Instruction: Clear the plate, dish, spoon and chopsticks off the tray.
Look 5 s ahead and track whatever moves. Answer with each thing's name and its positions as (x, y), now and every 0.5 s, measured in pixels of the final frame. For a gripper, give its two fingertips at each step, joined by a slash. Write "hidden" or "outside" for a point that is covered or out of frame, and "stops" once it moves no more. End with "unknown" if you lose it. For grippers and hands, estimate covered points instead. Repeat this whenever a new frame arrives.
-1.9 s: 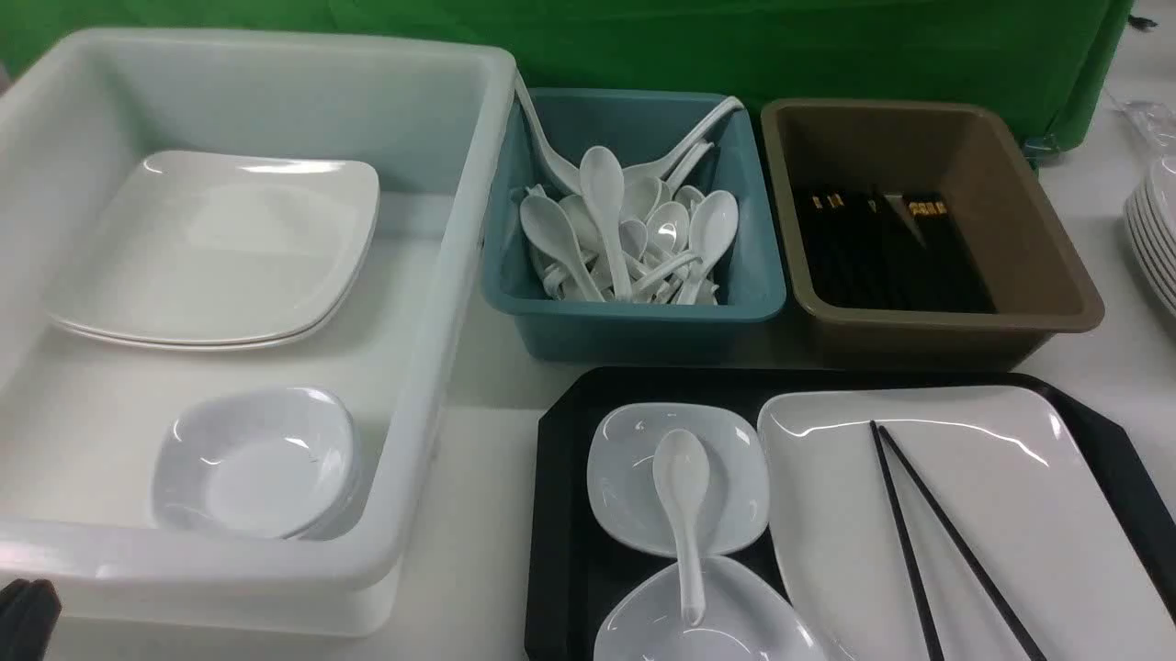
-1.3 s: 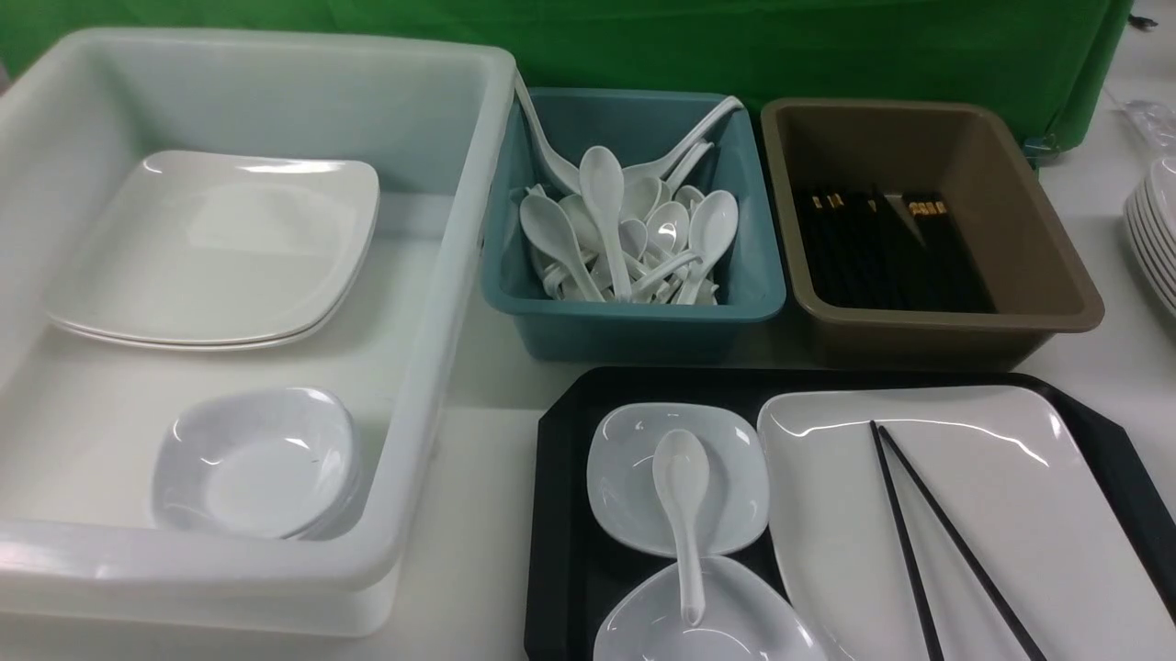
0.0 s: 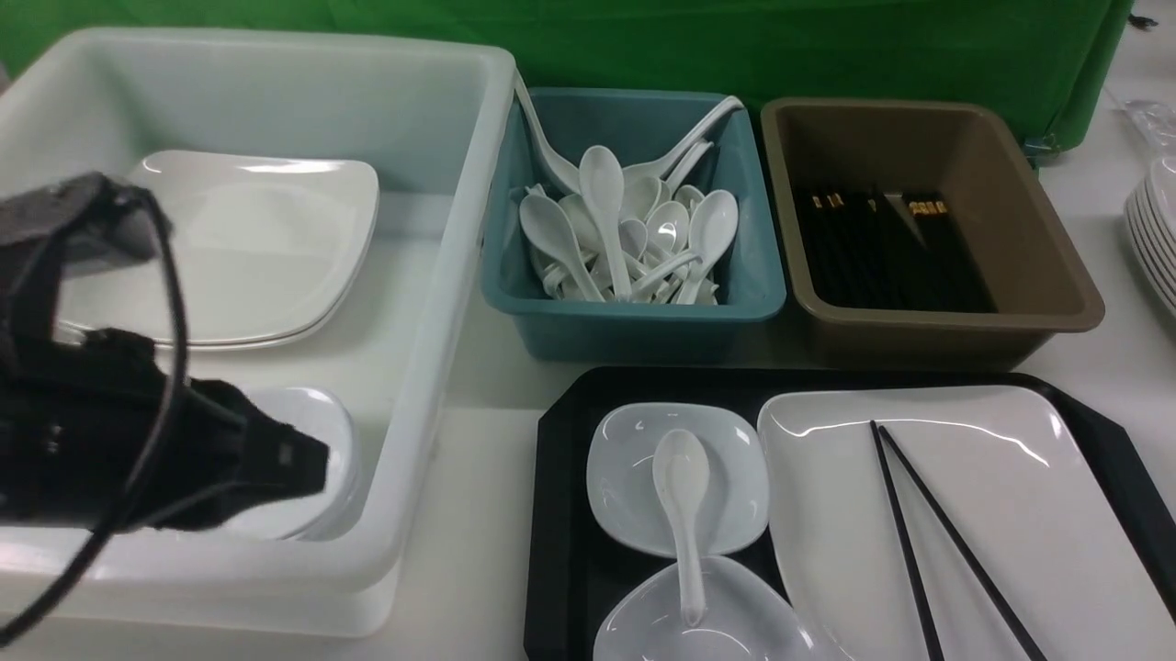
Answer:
black chopstick: (908, 549) (908, 549) (912, 549) (929, 455) (956, 298) (932, 125) (938, 216) (940, 258) stops
black chopstick: (965, 547) (965, 547) (963, 547) (967, 454) (975, 297) (940, 125) (950, 216) (954, 258) stops
white soup spoon: (684, 510) (684, 510) (684, 510) (684, 510) (684, 510) (684, 510) (684, 510) (684, 510) (684, 510) (676, 526) (692, 380)
robot's left gripper: (315, 475)/(315, 475) (388, 588)/(388, 588) (380, 571)/(380, 571) (384, 552)/(384, 552) (386, 545)/(387, 546) (393, 535)/(395, 536) (404, 516)/(405, 516) (573, 550)/(575, 551) (675, 512)/(731, 537) (663, 538)/(703, 554) (697, 434)/(710, 439)
robot's right gripper: outside (963, 479)/(1057, 476) (868, 505)/(952, 493) (898, 515)/(919, 511) (929, 386)/(949, 384) (927, 22)/(945, 22) (876, 138)/(927, 136) (1119, 42)/(1125, 41) outside outside outside

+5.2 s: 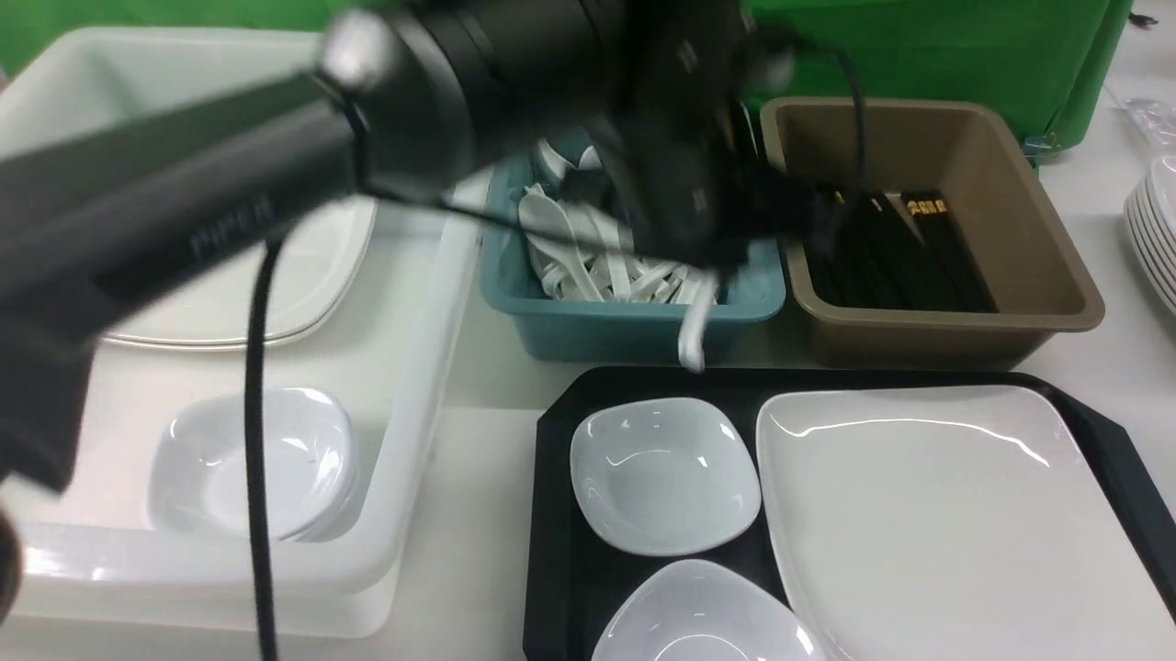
white soup spoon: (706, 275) (630, 147) (635, 231) stops
small white dish: (709, 650) (709, 650) (709, 650) (709, 650) (710, 650) (707, 650) (662, 569) (457, 361) (229, 400) (222, 459) (244, 461)
robot's left gripper: (703, 236)/(717, 239) (620, 126)/(654, 126) (651, 203)/(661, 205) (616, 593)/(621, 596) (615, 579)/(679, 638) (624, 635)/(651, 658) (638, 548)/(640, 549) (209, 243)/(211, 243) (145, 406)/(159, 400) (62, 311)/(135, 292) (596, 374)/(598, 374)

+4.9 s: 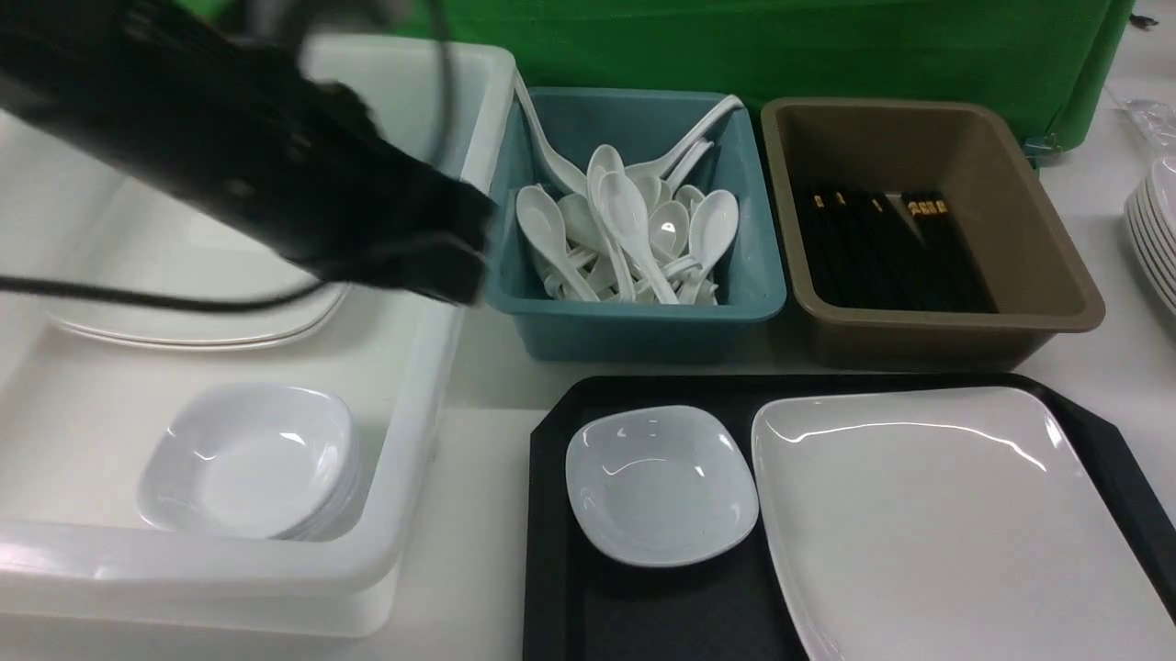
small white dish: (661, 485) (661, 485) (661, 485) (600, 422) (475, 236) (212, 290) (243, 430) (244, 448) stops
robot's left gripper: (471, 290)/(473, 291) (683, 538)/(705, 572) (660, 527)/(693, 582) (679, 505)/(682, 510) (628, 194)/(631, 197) (239, 250)/(243, 251) (299, 383)/(323, 389) (249, 272)/(332, 296) (677, 407)/(680, 408) (737, 426)/(812, 443) (735, 436)/(804, 451)

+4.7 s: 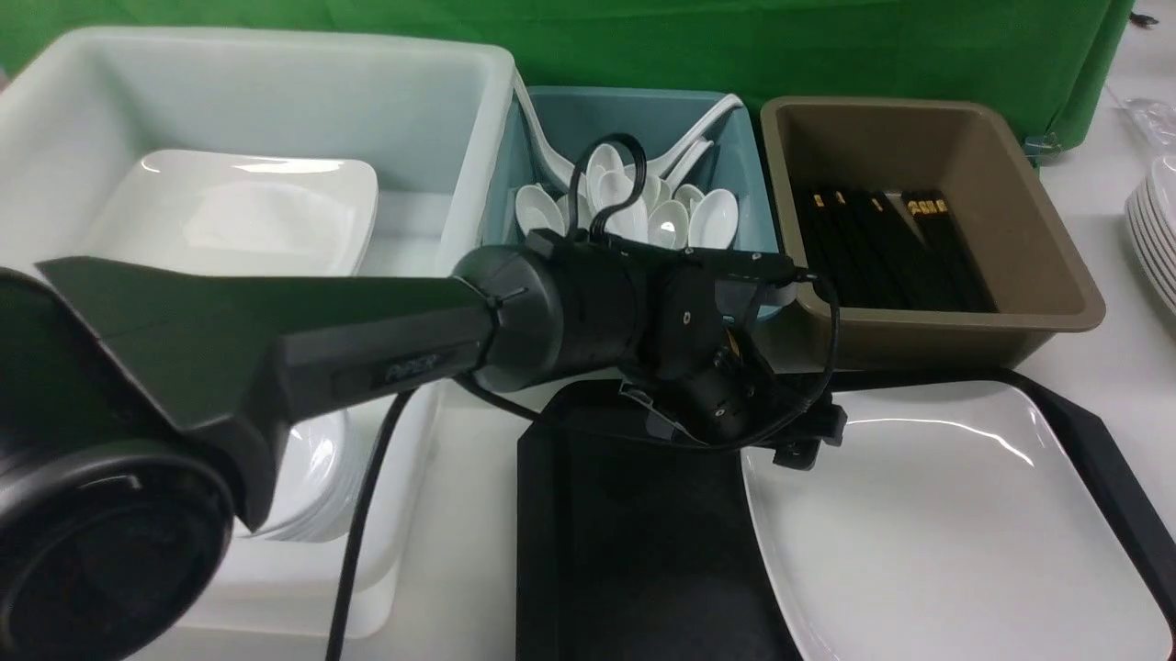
large white square plate: (946, 540) (954, 546) (918, 526) (853, 488) (746, 459) (623, 289) (500, 119) (281, 69) (229, 153) (189, 227) (200, 246)
robot's left gripper: (727, 434)/(809, 453) (750, 441)/(799, 450) (775, 415)/(785, 417) (746, 286)/(749, 287) (673, 251)/(676, 253) (672, 157)/(676, 159) outside outside outside (9, 256)/(19, 237) outside/(7, 170)

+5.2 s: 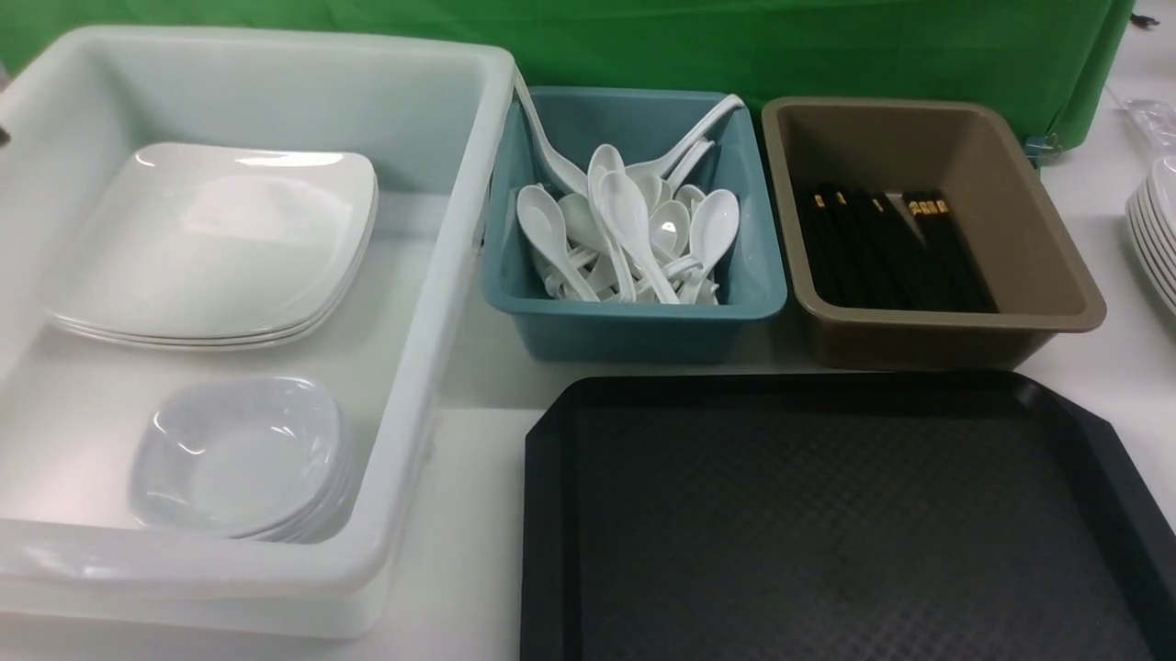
robot's left gripper: outside/(19, 104) outside (257, 210)/(257, 210) (121, 413)/(122, 413) (127, 422)/(129, 423) (43, 488)/(45, 489) (41, 602)/(43, 602) stops

